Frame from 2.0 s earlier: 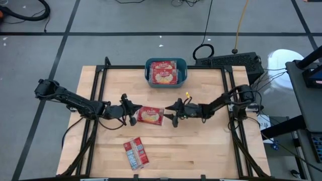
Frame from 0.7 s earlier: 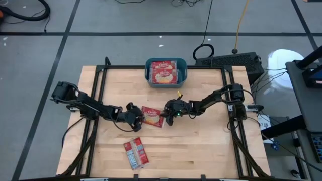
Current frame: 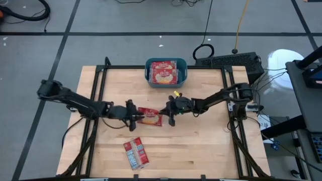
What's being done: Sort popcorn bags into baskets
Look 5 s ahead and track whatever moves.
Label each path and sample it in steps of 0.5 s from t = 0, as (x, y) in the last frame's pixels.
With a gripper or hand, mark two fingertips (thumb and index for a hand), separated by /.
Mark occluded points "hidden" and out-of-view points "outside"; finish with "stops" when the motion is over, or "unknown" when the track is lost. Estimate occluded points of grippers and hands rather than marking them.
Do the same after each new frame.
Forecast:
red popcorn bag: (149, 117) (153, 107) (157, 108) (160, 106) (161, 106) (161, 105) (161, 90) (162, 71) (162, 64) (159, 67) (158, 68)
hand on the left: outside outside outside outside outside outside outside outside (145, 177)/(147, 172) (138, 176)/(143, 171) (136, 171)/(142, 164)
robot's left gripper: (144, 115)/(145, 118) (143, 102)/(144, 108) (154, 99)/(156, 107) (160, 98)/(161, 105) (161, 103)/(161, 107) (161, 104)/(160, 105) (158, 98)/(158, 99) (158, 70)/(158, 71) (161, 58)/(161, 59) (160, 67)/(160, 68) (159, 65)/(159, 66)
robot's right gripper: (158, 113)/(158, 113) (162, 104)/(162, 104) (166, 104)/(166, 104) (168, 103)/(168, 103) (169, 102)/(169, 102) (170, 103)/(170, 102) (179, 111)/(179, 106) (180, 116)/(180, 111) stops

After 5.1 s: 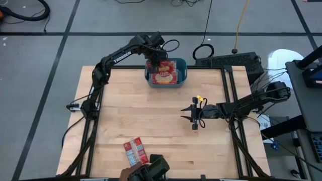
red popcorn bag: (158, 68) (163, 76) (165, 81) (165, 81) (165, 81) (164, 79) (163, 76) stops
hand on the left: (136, 169)/(141, 162) (141, 166)/(147, 159) outside outside outside outside outside outside outside outside outside
robot's left gripper: (160, 65)/(160, 66) (161, 60)/(162, 64) (165, 73)/(164, 76) (156, 90)/(156, 91) (146, 89)/(146, 90) (147, 96)/(147, 97) (148, 99)/(148, 100) stops
robot's right gripper: (180, 116)/(180, 111) (180, 116)/(180, 111) (180, 111)/(181, 107) (171, 104)/(171, 101) (167, 97)/(167, 96) (167, 91)/(167, 91) (170, 80)/(170, 80) (171, 78)/(171, 78) (171, 76)/(171, 76) (167, 75)/(167, 74) (166, 75)/(166, 75)

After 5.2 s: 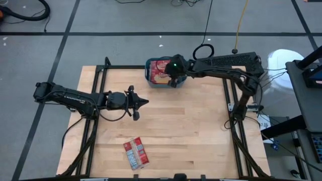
red popcorn bag: (136, 153) (136, 153) (136, 153) (136, 153) (137, 153) (137, 153) (139, 149) (143, 139) (146, 133) (147, 130) (147, 129)
robot's left gripper: (149, 101)/(149, 102) (143, 110)/(144, 113) (137, 132)/(137, 139) (138, 149)/(136, 155) (134, 157)/(130, 166) (132, 157)/(128, 163) (135, 154)/(134, 156) (142, 147)/(142, 147) (147, 140)/(147, 140) (149, 137)/(149, 137) (148, 137)/(148, 140)
robot's right gripper: (167, 73)/(167, 73) (174, 97)/(174, 97) (178, 119)/(178, 118) (179, 127)/(179, 127) (175, 135)/(175, 135) (175, 136)/(175, 135) (175, 135)/(175, 135) (175, 135)/(174, 135) (171, 139)/(171, 133) (155, 139)/(155, 132) (158, 137)/(158, 131)

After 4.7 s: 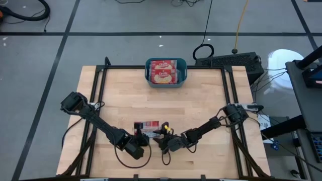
red popcorn bag: (147, 129) (147, 129) (148, 128) (148, 128) (149, 128) (150, 127) (153, 126) (161, 123) (166, 115) (168, 115) (172, 120)
robot's left gripper: (149, 137)/(149, 137) (147, 133)/(148, 139) (148, 133)/(148, 135) (150, 135)/(150, 135) (150, 135)/(150, 135) (150, 129)/(151, 133) (143, 116)/(145, 122) (140, 118)/(144, 124) (145, 122)/(149, 128) (155, 122)/(159, 128) (170, 123)/(173, 129)
robot's right gripper: (153, 137)/(153, 131) (162, 136)/(161, 130) (166, 136)/(165, 131) (163, 136)/(162, 130) (156, 133)/(155, 129) (155, 131)/(155, 131) (160, 128)/(160, 128) (170, 123)/(170, 122) (177, 117)/(177, 117) (180, 114)/(180, 114) (188, 119)/(188, 119)

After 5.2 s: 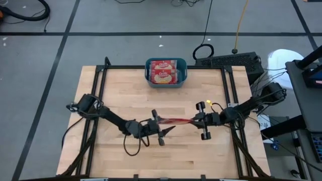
red popcorn bag: (175, 121) (175, 123) (174, 124) (168, 122) (161, 123) (160, 127) (159, 128) (158, 128) (158, 129) (165, 130) (173, 127)
robot's left gripper: (173, 120)/(175, 127) (174, 124)/(175, 128) (175, 126)/(175, 127) (166, 124)/(166, 125) (158, 127)/(158, 128) (154, 129)/(154, 130) (152, 130)/(153, 131) (153, 130)/(153, 131) (153, 129)/(154, 130) (153, 124)/(156, 130) (152, 122)/(154, 127)
robot's right gripper: (188, 121)/(188, 121) (188, 121)/(188, 121) (188, 122)/(187, 120) (186, 120)/(187, 114) (179, 125)/(180, 118) (169, 127)/(170, 120) (161, 125)/(161, 116) (163, 129)/(162, 122) (163, 126)/(163, 126) (168, 126)/(168, 126) (180, 124)/(180, 123)

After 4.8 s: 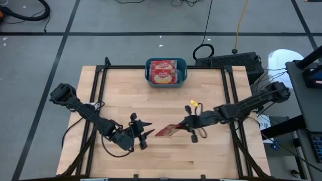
red popcorn bag: (169, 130) (178, 122) (183, 115) (182, 116) (182, 116) (182, 116) (180, 117) (176, 118) (172, 119) stops
robot's left gripper: (153, 124)/(155, 129) (151, 121)/(154, 126) (155, 122)/(158, 128) (163, 119)/(165, 124) (166, 114)/(170, 125) (172, 114)/(174, 123) (173, 119)/(173, 120) (168, 120)/(168, 121) (162, 121)/(162, 122) stops
robot's right gripper: (175, 127)/(175, 127) (187, 120)/(187, 119) (193, 114)/(193, 113) (192, 115)/(192, 114) (193, 115)/(193, 114) (193, 115)/(193, 114) (192, 116)/(192, 115) (190, 118)/(189, 112) (184, 120)/(185, 113) (174, 121)/(174, 115) (174, 119)/(174, 115)

